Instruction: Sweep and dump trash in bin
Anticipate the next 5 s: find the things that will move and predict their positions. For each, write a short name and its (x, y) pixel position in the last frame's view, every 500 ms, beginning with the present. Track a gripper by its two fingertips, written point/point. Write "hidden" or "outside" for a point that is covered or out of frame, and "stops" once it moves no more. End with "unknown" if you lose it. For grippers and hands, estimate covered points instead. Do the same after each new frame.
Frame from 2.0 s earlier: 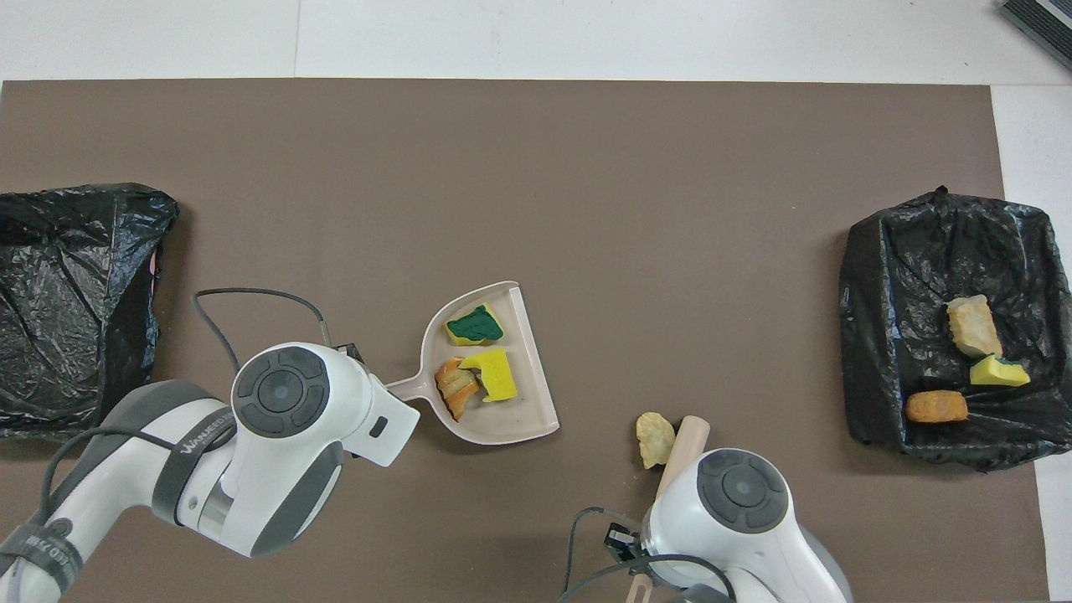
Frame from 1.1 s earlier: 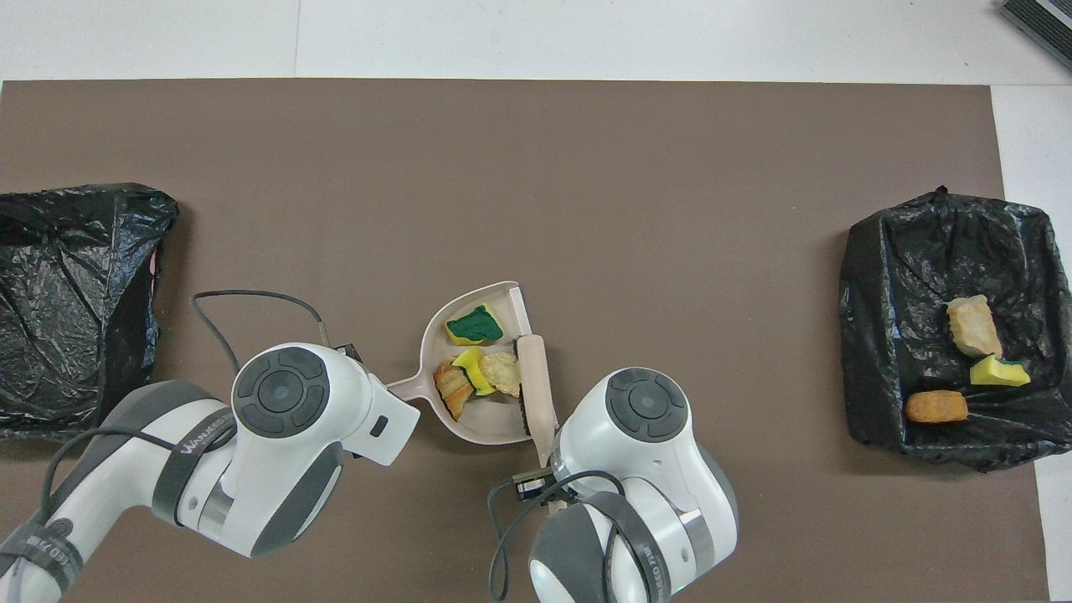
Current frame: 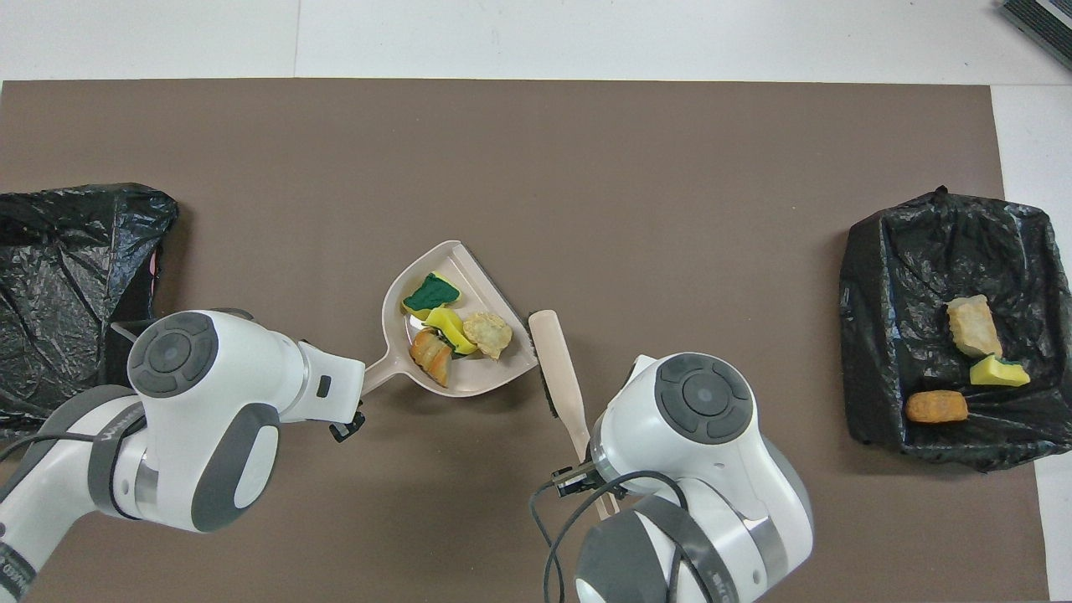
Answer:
beige dustpan: (442, 327) (376, 285) (220, 267) (70, 270) (4, 311) (5, 321) (4, 299) (3, 266) (9, 247) (74, 263) (167, 252)
beige hand brush: (571, 404) (546, 451) (517, 474) (496, 489) stops
green and yellow sponge piece: (431, 295) (357, 253) (204, 233) (82, 221) hidden hidden hidden hidden hidden (105, 233) (223, 226)
yellow sponge piece: (449, 327) (380, 285) (227, 267) (104, 258) hidden hidden hidden (50, 347) stops
orange croissant piece: (431, 355) (364, 317) (215, 304) (96, 298) hidden hidden hidden (84, 337) (84, 337) hidden (84, 337)
pale bread chunk: (486, 333) (423, 285) (273, 265) (113, 266) (8, 308) (20, 333) hidden hidden (5, 375) stops
robot's left gripper: (355, 403)/(344, 385) (286, 378)/(272, 360) (133, 362)/(117, 345) outside outside outside outside outside outside outside (95, 354)/(74, 335)
robot's right gripper: (602, 474)/(585, 481) (571, 523)/(552, 527) (516, 564)/(497, 566) (522, 563)/(484, 567) (558, 542)/(487, 553) (659, 470)/(581, 497) (795, 372)/(715, 410) (938, 304)/(852, 338) (1024, 271)/(928, 284) (1022, 281)/(926, 286) (1008, 290)/(912, 293)

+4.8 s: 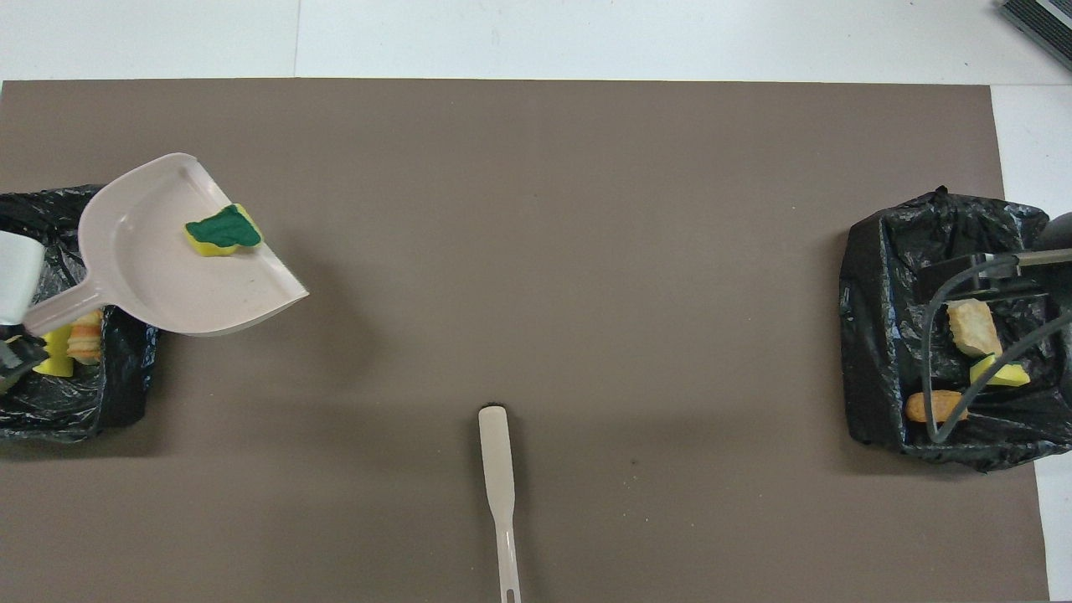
beige dustpan: (167, 255) (167, 248) (31, 279) (10, 359) hidden hidden hidden (77, 296) (251, 299) (410, 271) (493, 257)
green and yellow sponge piece: (221, 230) (228, 220) (53, 246) (10, 338) (24, 352) (27, 350) (27, 350) (35, 345) hidden hidden (42, 342)
robot's left gripper: (31, 346)/(12, 323) (69, 358)/(46, 343) outside outside outside outside outside outside (136, 383)/(118, 360) (341, 368)/(319, 353) (479, 355)/(457, 351)

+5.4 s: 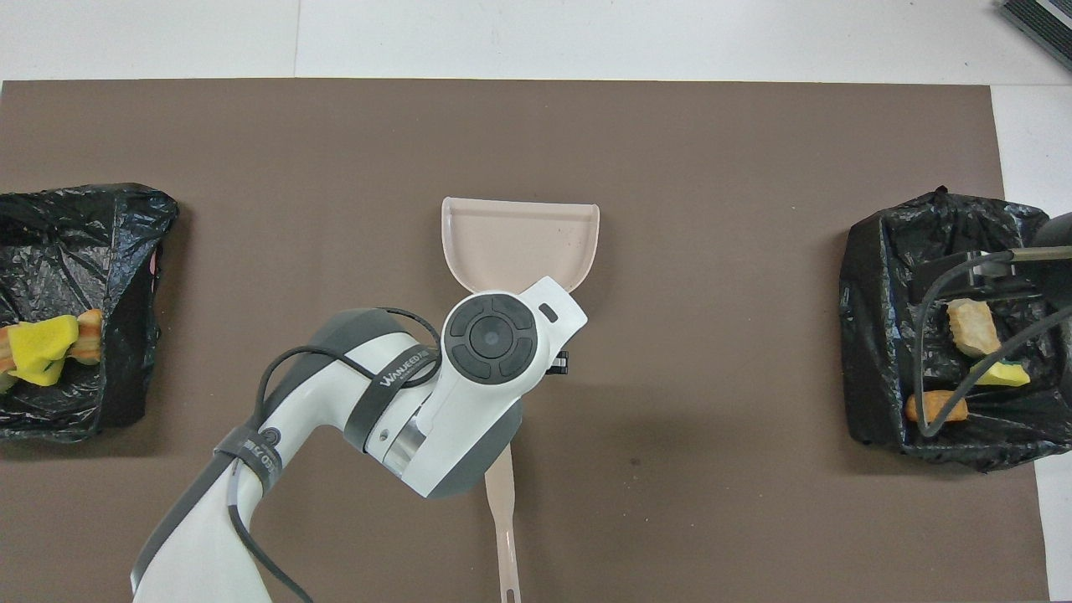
robot's left gripper: (526, 363)/(504, 362) (529, 371)/(508, 369) (533, 369)/(501, 365) (493, 337)/(428, 339) (368, 321)/(293, 333) (251, 338)/(171, 340) (171, 345)/(87, 343) (78, 340)/outside (44, 345)/outside (56, 336)/outside (89, 331)/outside

